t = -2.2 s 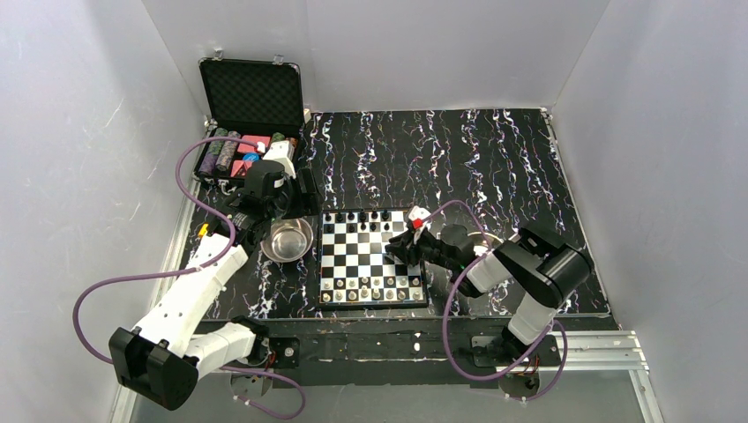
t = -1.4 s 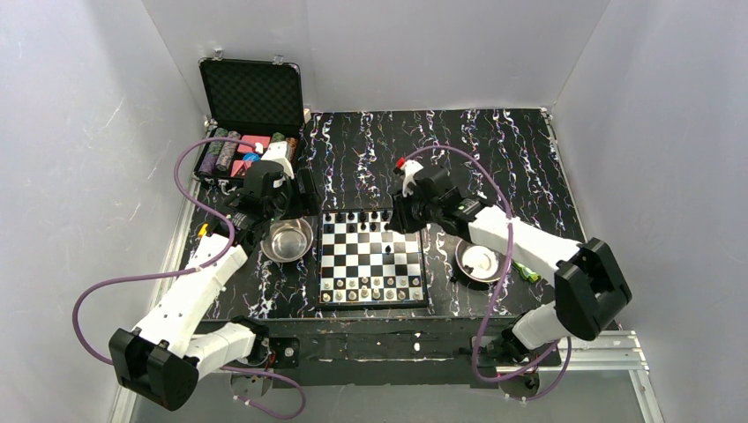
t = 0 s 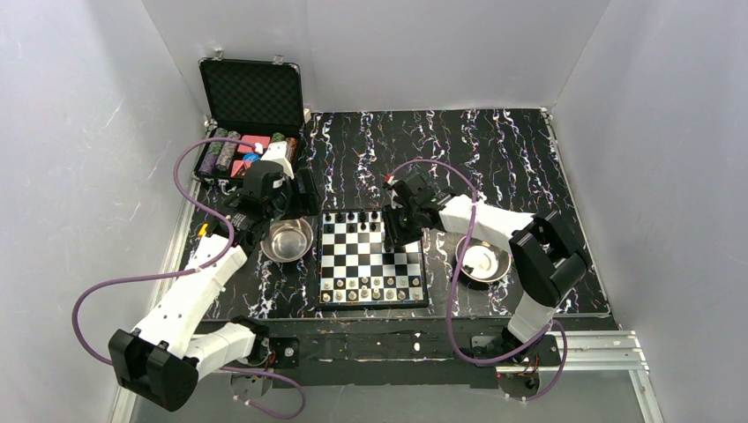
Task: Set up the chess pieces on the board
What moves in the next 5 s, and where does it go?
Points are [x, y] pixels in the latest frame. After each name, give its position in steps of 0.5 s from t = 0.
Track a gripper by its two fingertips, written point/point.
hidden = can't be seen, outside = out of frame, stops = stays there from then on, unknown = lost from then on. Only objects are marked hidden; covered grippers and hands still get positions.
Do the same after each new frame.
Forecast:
black chess pawn: [388, 249] [388, 249] [388, 249] [389, 248] [396, 232] [399, 224] stops
right gripper: [386, 248]/[393, 250] [386, 248]/[392, 250] [386, 248]/[392, 250] [386, 246]/[392, 249] [394, 231]/[399, 233] [397, 222]/[403, 224] [395, 223]/[401, 226] [395, 223]/[402, 226] [394, 223]/[403, 226] [397, 218]/[407, 221] [407, 213]/[418, 217]

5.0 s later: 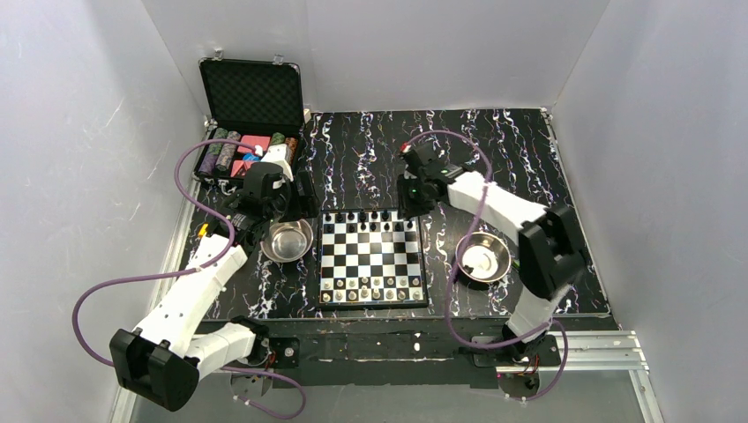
black chess pawn: [467, 269] [467, 269] [467, 269] [467, 269] [467, 269] [466, 268] [466, 264] [476, 242] [476, 241] [469, 242] [462, 243]
steel bowl: [482, 257] [482, 257] [482, 257] [482, 257] [482, 257] [481, 256] [481, 253] [493, 237] [493, 236] [486, 234] [478, 232]
left gripper: [305, 215]/[317, 213] [306, 215]/[319, 213] [308, 215]/[321, 213] [309, 215]/[322, 213] [310, 215]/[323, 213] [311, 214]/[324, 212] [312, 214]/[325, 211] [312, 214]/[325, 211] [312, 214]/[325, 211] [368, 219]/[381, 218] [428, 225]/[442, 225]
right gripper: [400, 214]/[410, 217] [464, 221]/[475, 229] [478, 249]/[488, 258] [485, 252]/[494, 261] [494, 253]/[502, 263] [497, 256]/[504, 264] [499, 257]/[505, 263] [508, 243]/[514, 249] [509, 242]/[514, 248] [502, 240]/[508, 246] [496, 238]/[501, 244]

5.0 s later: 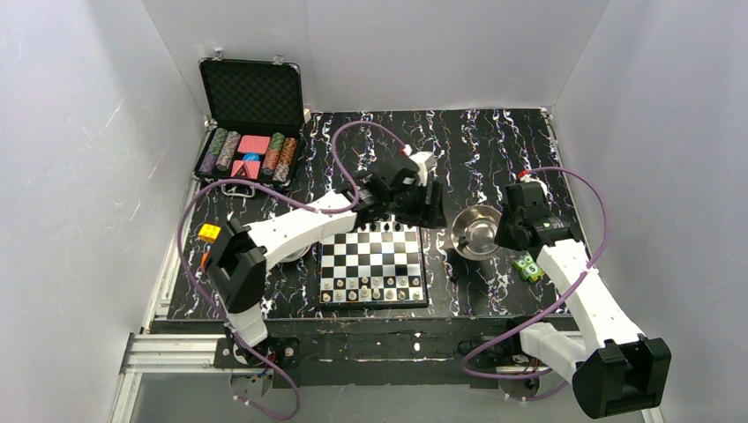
left gripper: [431, 226]/[445, 226] [451, 227]/[465, 227] [452, 231]/[465, 230] [453, 235]/[466, 232] [456, 239]/[468, 236] [457, 241]/[469, 237] stops

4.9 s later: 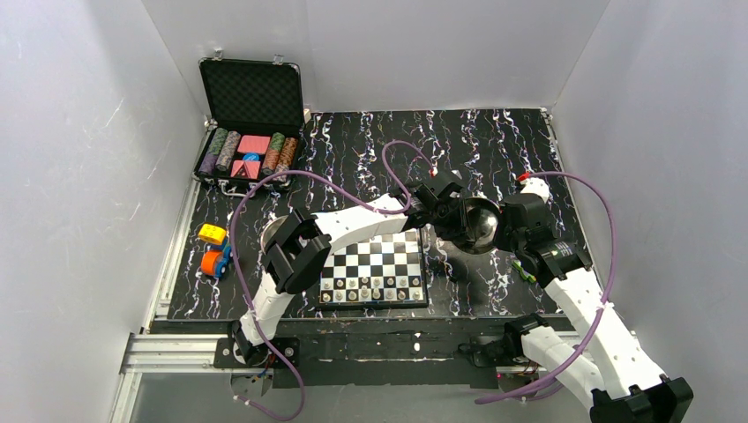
steel bowl: [476, 226] [473, 225] [468, 226] [465, 234] stops
left gripper: [462, 242]/[469, 238] [459, 238]/[466, 235] [454, 230]/[461, 227] [423, 230]/[430, 226] [357, 253]/[364, 251] [349, 253]/[356, 252] [342, 253]/[349, 252] [337, 252]/[344, 252] stops

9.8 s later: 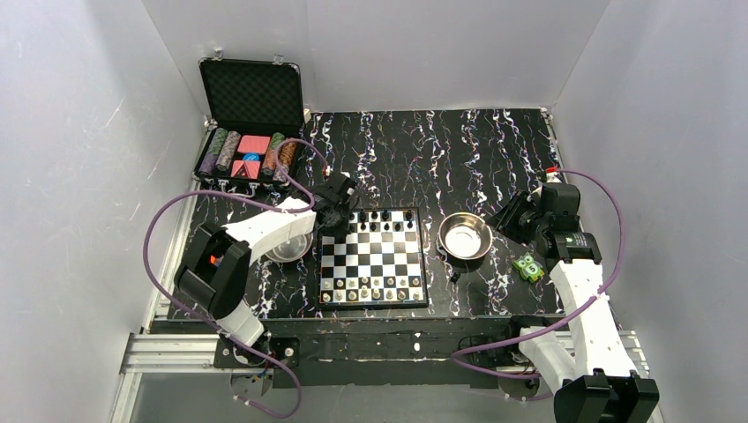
left gripper: [335, 236]/[342, 236] [335, 230]/[342, 230] [336, 227]/[343, 227] [336, 227]/[344, 227] [335, 227]/[345, 227] [333, 223]/[346, 223] [330, 209]/[342, 209] [329, 210]/[342, 209] [331, 218]/[344, 217] stops
right gripper: [491, 221]/[500, 231] [491, 221]/[500, 231] [490, 223]/[499, 233] [490, 223]/[499, 234] [490, 223]/[499, 234] [489, 224]/[499, 234] [484, 234]/[493, 245] [455, 268]/[465, 277] [452, 276]/[463, 286] [451, 274]/[460, 284] [451, 274]/[458, 281]

